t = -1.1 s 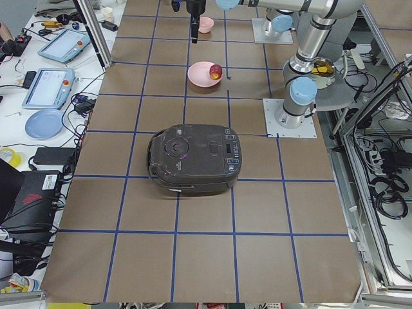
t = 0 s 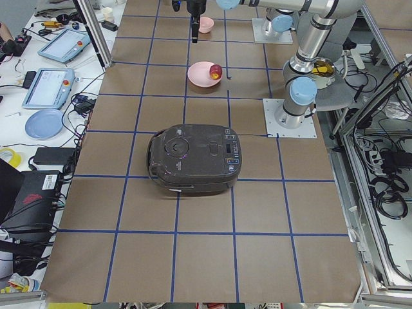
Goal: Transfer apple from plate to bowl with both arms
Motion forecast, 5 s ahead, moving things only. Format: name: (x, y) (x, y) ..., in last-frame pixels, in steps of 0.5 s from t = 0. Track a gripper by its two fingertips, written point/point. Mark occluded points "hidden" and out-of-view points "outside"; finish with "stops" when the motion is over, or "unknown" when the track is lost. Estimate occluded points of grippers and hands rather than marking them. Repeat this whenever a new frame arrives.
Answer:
red apple: (216, 71) (216, 71) (216, 71) (216, 71) (216, 71) (216, 71) (215, 71) (214, 70) (213, 68) (207, 61) (197, 48)
left gripper: (194, 43)/(194, 41) (196, 42)/(196, 39) (197, 41)/(197, 38) (199, 43)/(199, 40) (204, 53)/(204, 49) (208, 64)/(208, 59) (211, 73)/(212, 66) (210, 72)/(210, 66) (209, 72)/(209, 66) (203, 66)/(204, 59) (192, 53)/(193, 46)

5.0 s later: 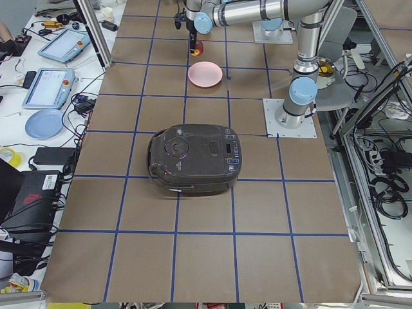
red apple: (197, 48) (196, 46) (196, 45) (197, 44) (199, 43) (202, 43) (205, 45) (205, 48) stops
pink bowl: hidden (203, 30) (204, 38) (204, 45) (205, 48) stops
left gripper: (192, 53)/(193, 46) (192, 50)/(192, 44) (191, 50)/(192, 44) (193, 50)/(193, 43) (195, 48)/(196, 42) (199, 48)/(200, 42) (204, 49)/(204, 44) (204, 52)/(205, 47) (203, 48)/(203, 42) (202, 40)/(203, 35) (205, 34)/(206, 30)
right gripper: (200, 23)/(200, 20) (201, 26)/(201, 24) (202, 35)/(202, 33) (202, 39)/(201, 36) (198, 35)/(198, 32) (196, 25)/(196, 22) (195, 15)/(195, 12) outside outside outside outside

